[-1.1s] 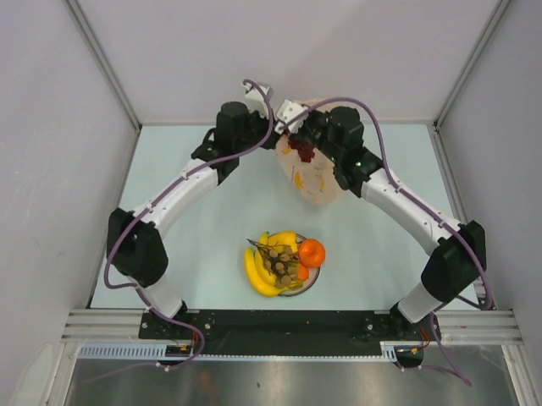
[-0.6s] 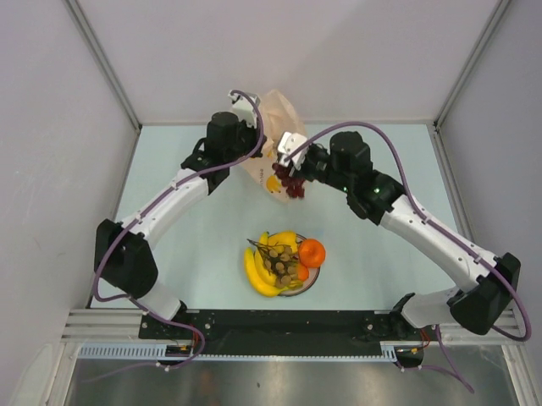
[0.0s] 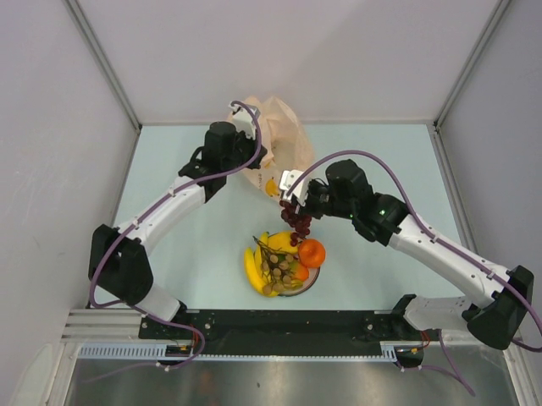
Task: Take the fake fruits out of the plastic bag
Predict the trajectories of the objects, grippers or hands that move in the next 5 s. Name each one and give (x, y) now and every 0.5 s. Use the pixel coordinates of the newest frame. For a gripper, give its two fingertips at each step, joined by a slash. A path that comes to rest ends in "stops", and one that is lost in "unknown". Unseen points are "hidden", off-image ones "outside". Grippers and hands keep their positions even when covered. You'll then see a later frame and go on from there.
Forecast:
translucent peach plastic bag: (274, 149) (274, 149) (274, 150) (275, 151) (275, 152) (274, 153) (274, 153) (273, 152) (268, 149) (240, 138) (224, 147)
dark red grape bunch: (296, 222) (294, 227) (291, 223) (288, 223) (290, 234) (295, 249) stops
robot's left gripper: (266, 150)/(266, 150) (267, 152)/(267, 152) (268, 154)/(268, 154) (265, 159)/(265, 159) (263, 158)/(263, 158) (263, 158)/(263, 158) (264, 160)/(264, 160) (265, 159)/(265, 159) (255, 138)/(255, 138) (179, 110)/(208, 112) (180, 138)/(209, 147)
robot's right gripper: (290, 198)/(290, 198) (287, 203)/(287, 203) (284, 191)/(284, 191) (281, 202)/(281, 202) (284, 218)/(284, 218) (282, 254)/(282, 254) (285, 261)/(283, 245) (284, 258)/(283, 230) (320, 183)/(343, 172) (345, 174)/(374, 169) (352, 182)/(384, 177)

